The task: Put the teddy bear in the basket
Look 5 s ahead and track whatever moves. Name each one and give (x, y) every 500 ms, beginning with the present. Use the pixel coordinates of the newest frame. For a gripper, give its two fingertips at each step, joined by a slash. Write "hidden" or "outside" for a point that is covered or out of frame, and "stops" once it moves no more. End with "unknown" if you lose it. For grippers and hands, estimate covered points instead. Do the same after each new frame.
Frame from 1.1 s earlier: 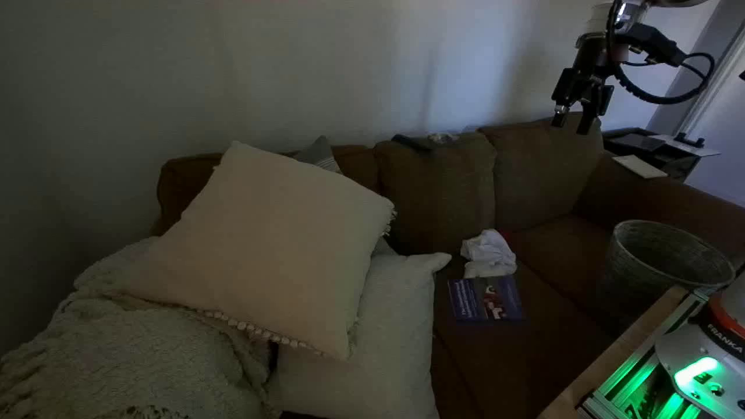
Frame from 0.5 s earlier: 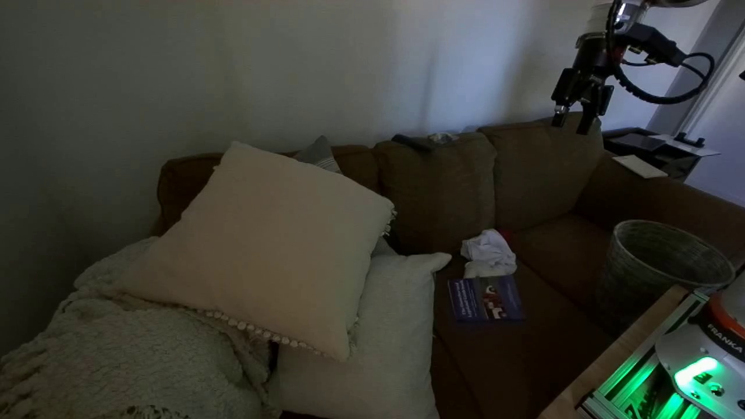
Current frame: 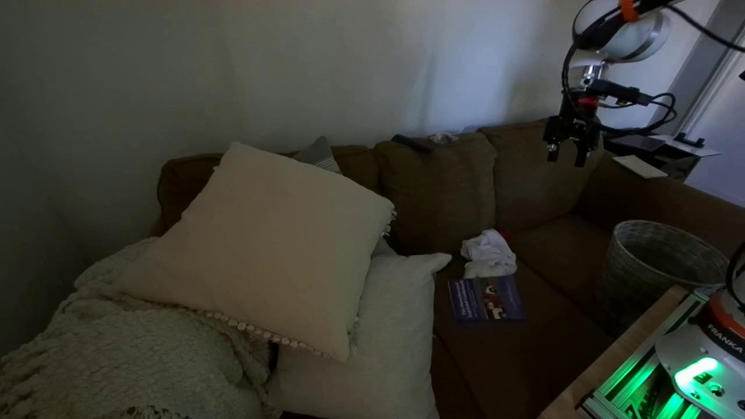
gripper: (579, 166)/(554, 162) (575, 199)/(552, 204) (571, 199)/(549, 205) (560, 211)/(547, 225) (533, 214)/(525, 233) (509, 212)/(504, 231) (498, 223)/(494, 240) (497, 256)/(494, 269) (501, 257)/(494, 268) (498, 263)/(492, 270) (489, 270)/(487, 272)

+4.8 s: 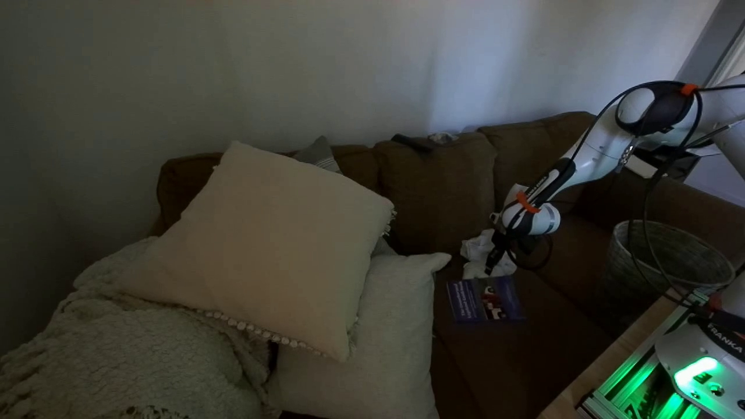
white teddy bear: (485, 269) (480, 268) (471, 267) (464, 272) (464, 271) (464, 272) (464, 273) (469, 263) (500, 244) (522, 234) (557, 210)
blue book: (484, 299) (481, 299) (477, 301) (476, 304) (476, 304) (476, 306) (475, 309) (475, 313) stops
gripper: (491, 269)/(488, 273) (485, 266)/(484, 267) (480, 256)/(479, 258) (486, 255)/(482, 265) (486, 252)/(482, 267) (476, 263)/(474, 273) (474, 271)/(474, 274) (481, 265)/(481, 268) (516, 240)/(514, 244) (535, 237)/(531, 240) (573, 208)/(568, 211)

